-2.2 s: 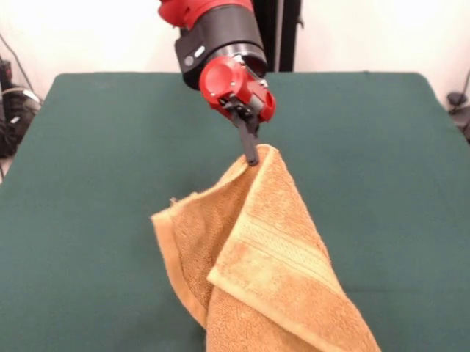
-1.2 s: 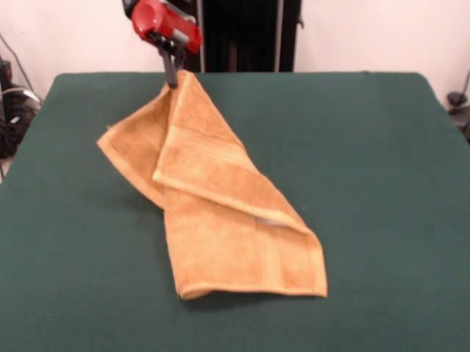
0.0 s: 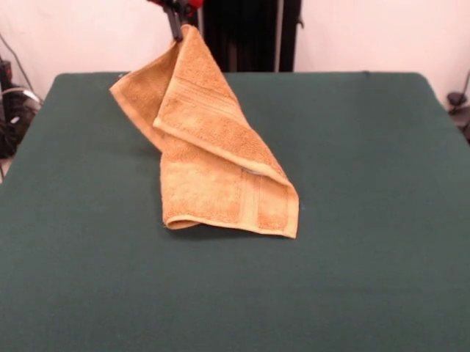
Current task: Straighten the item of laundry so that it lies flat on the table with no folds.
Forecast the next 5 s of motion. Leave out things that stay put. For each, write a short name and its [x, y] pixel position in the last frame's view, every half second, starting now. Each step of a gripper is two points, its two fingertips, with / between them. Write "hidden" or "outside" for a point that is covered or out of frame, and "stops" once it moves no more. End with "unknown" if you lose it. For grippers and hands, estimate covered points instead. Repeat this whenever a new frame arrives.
orange towel: [206, 145] [208, 155] [211, 164] stops
red robot gripper with black fingers: [178, 40]/[187, 30] [165, 34]/[192, 43] [178, 25]/[204, 35] [205, 23]/[226, 30] [231, 28]/[248, 27] [228, 38]/[256, 33] [231, 63]/[259, 56] [234, 79]/[262, 70] [237, 88]/[264, 77] [238, 91]/[264, 80] [237, 93]/[264, 82]

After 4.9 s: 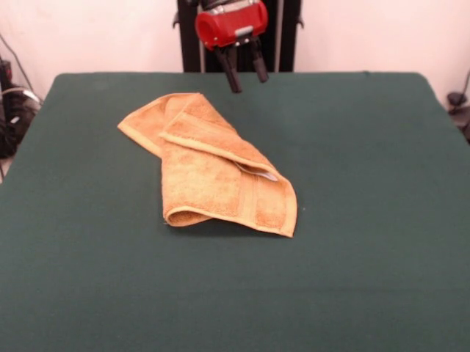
red robot gripper with black fingers: [237, 92]/[264, 81] [236, 93]/[263, 82] [231, 93]/[259, 82] [215, 93]/[244, 83] [195, 95]/[227, 87] [180, 102]/[214, 94] [170, 112]/[206, 105] [170, 121]/[204, 113] [167, 128]/[201, 121] [156, 133]/[191, 126] [153, 137]/[187, 131]

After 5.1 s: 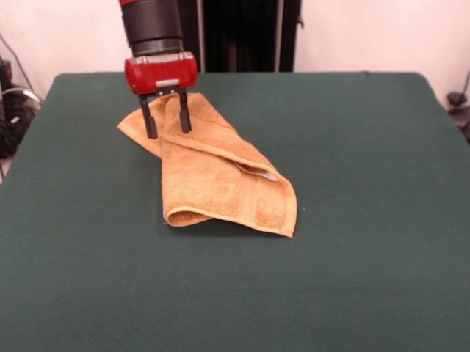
orange towel: [211, 164] [211, 164] [211, 164] [211, 164] [211, 164] [211, 164] [210, 164] [209, 164] [210, 163] [212, 160] [216, 155]
red robot gripper with black fingers: [153, 138]/[187, 132] [155, 141]/[188, 134] [156, 143]/[188, 135] [161, 142]/[189, 133] [166, 144]/[190, 133] [166, 144]/[189, 133] [170, 143]/[187, 132] [175, 140]/[183, 130] [178, 133]/[185, 122] [192, 111]/[201, 100] [218, 92]/[226, 82]

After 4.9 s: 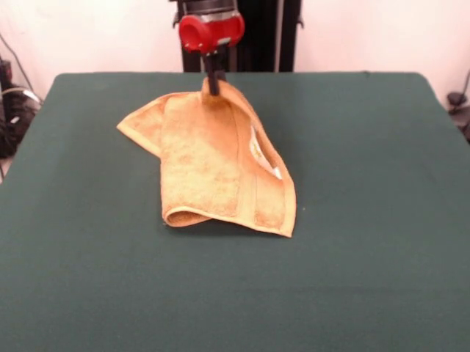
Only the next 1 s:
orange towel: [215, 155] [218, 152] [224, 144]
red robot gripper with black fingers: [214, 95]/[222, 84] [234, 81]/[242, 73] [254, 68]/[263, 60]

